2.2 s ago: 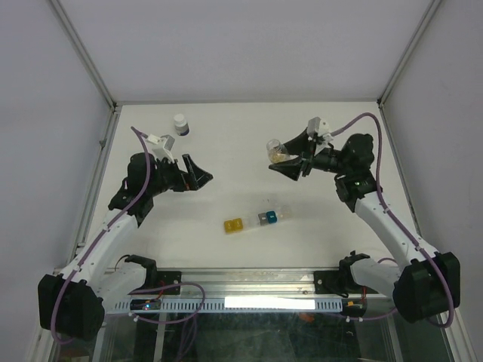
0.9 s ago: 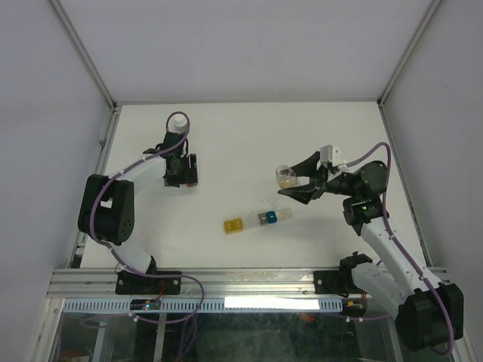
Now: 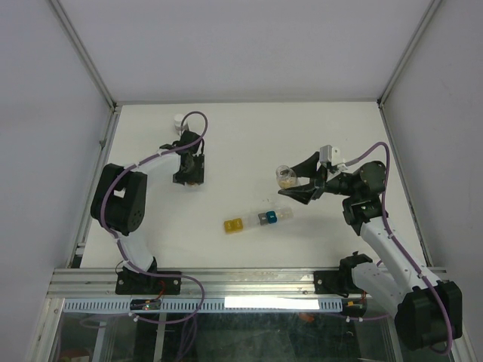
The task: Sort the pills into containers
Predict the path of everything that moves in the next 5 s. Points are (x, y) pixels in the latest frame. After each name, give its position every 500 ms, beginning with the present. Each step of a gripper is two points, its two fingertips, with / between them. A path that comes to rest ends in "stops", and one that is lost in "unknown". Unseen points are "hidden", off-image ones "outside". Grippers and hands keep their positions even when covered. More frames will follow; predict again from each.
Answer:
clear pill bottle: (287, 177) (287, 177) (287, 184) (290, 181) (288, 184) (282, 188) (280, 190) (279, 191) (278, 194) (281, 198) (282, 200)
bottle cap with orange label: (192, 183) (192, 182) (201, 174) (239, 168) (251, 174) (259, 175) (267, 182) (269, 185) (270, 189) (273, 193) (274, 195)
robot's left gripper: (184, 183)/(198, 183) (186, 181)/(197, 181) (199, 173)/(208, 172) (240, 165)/(243, 166) (253, 172)/(255, 173) (258, 172)/(262, 174) (265, 178)/(269, 181) (266, 182)/(271, 185) (266, 185)/(272, 188) (267, 188)/(274, 192) (272, 192)/(274, 201)
robot's right gripper: (278, 188)/(280, 172) (278, 187)/(280, 172) (279, 194)/(279, 179) (284, 192)/(285, 177) (283, 196)/(283, 181) (278, 201)/(278, 186) (276, 202)/(277, 188) (275, 203)/(275, 189) (274, 205)/(274, 191) (275, 207)/(275, 194) (277, 212)/(277, 199)

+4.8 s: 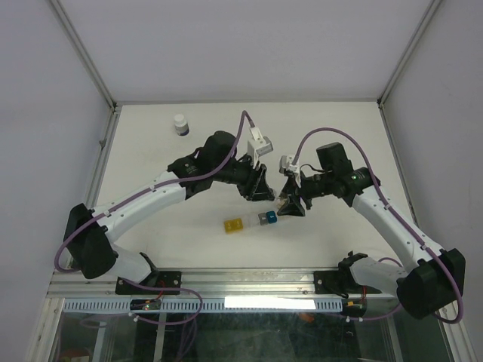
bottle cap with orange label: (275, 195) (271, 193) (267, 190) (269, 188) (272, 186) stops
robot's left gripper: (271, 192)/(275, 199) (273, 188)/(274, 200) (265, 180)/(269, 210) (234, 185)/(247, 206) (240, 177)/(254, 184) (252, 178)/(270, 184) (258, 177)/(278, 185) (263, 176)/(285, 184) (267, 177)/(282, 183) (273, 182)/(282, 187) (277, 185)/(279, 197)
robot's right gripper: (277, 212)/(277, 198) (277, 210)/(278, 197) (274, 206)/(274, 192) (274, 207)/(273, 192) (278, 204)/(277, 189) (278, 203)/(277, 188) (278, 203)/(277, 188) (278, 202)/(277, 188) (278, 202)/(277, 188) (278, 204)/(277, 190) (279, 208)/(278, 194)

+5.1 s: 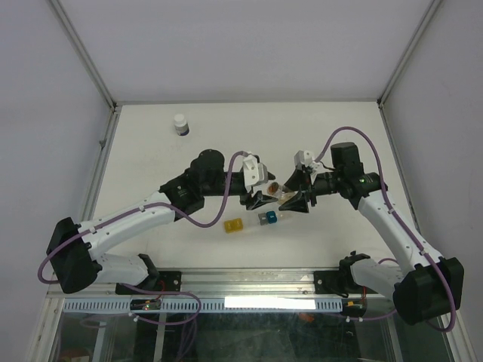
robot's left gripper: (275, 178)/(278, 198) (254, 165)/(267, 194) (254, 178)/(267, 185) (265, 178)/(280, 184) (270, 182)/(281, 186) (274, 183)/(281, 188) (277, 183)/(281, 198) (275, 162)/(281, 196) (260, 175)/(273, 191) (266, 178)/(283, 187) (270, 183)/(283, 188)

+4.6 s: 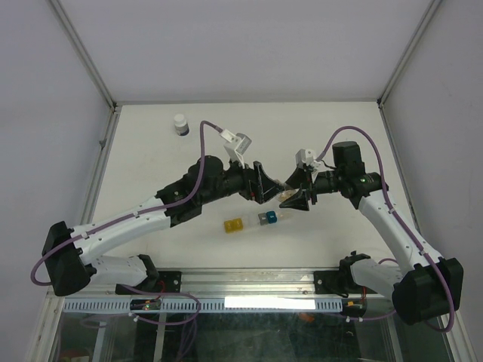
robot's left gripper: (268, 179)/(284, 187) (273, 183)/(282, 187) (278, 186)/(282, 196) (269, 175)/(275, 208) (254, 174)/(269, 187) (264, 174)/(282, 183) (275, 180)/(283, 184) (276, 180)/(286, 188) (272, 179)/(289, 193) (275, 181)/(284, 188) (277, 182)/(281, 200)

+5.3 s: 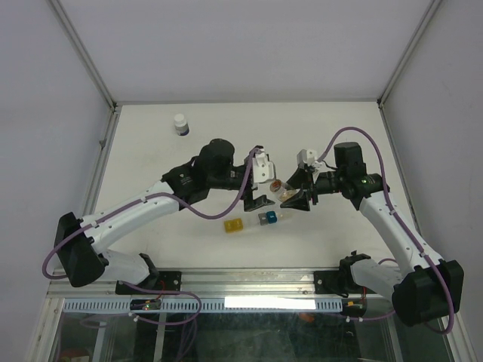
robot's left gripper: (272, 170)/(275, 202) (253, 175)/(265, 190) (266, 177)/(284, 186) (272, 184)/(283, 189) (277, 185)/(282, 196) (263, 184)/(272, 211) (254, 176)/(269, 186) (268, 172)/(287, 181) (273, 180)/(286, 186) (279, 185)/(285, 194) (281, 171)/(286, 205)

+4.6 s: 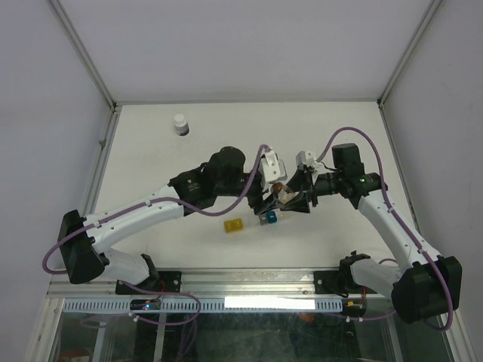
robot's left gripper: (280, 184)/(285, 206) (270, 164)/(281, 197) (260, 171)/(278, 182) (267, 170)/(285, 180) (273, 177)/(287, 186) (275, 184)/(283, 189) (279, 181)/(280, 196) (258, 160)/(269, 190) (263, 172)/(283, 184) (271, 177)/(288, 187) (277, 183)/(284, 188)

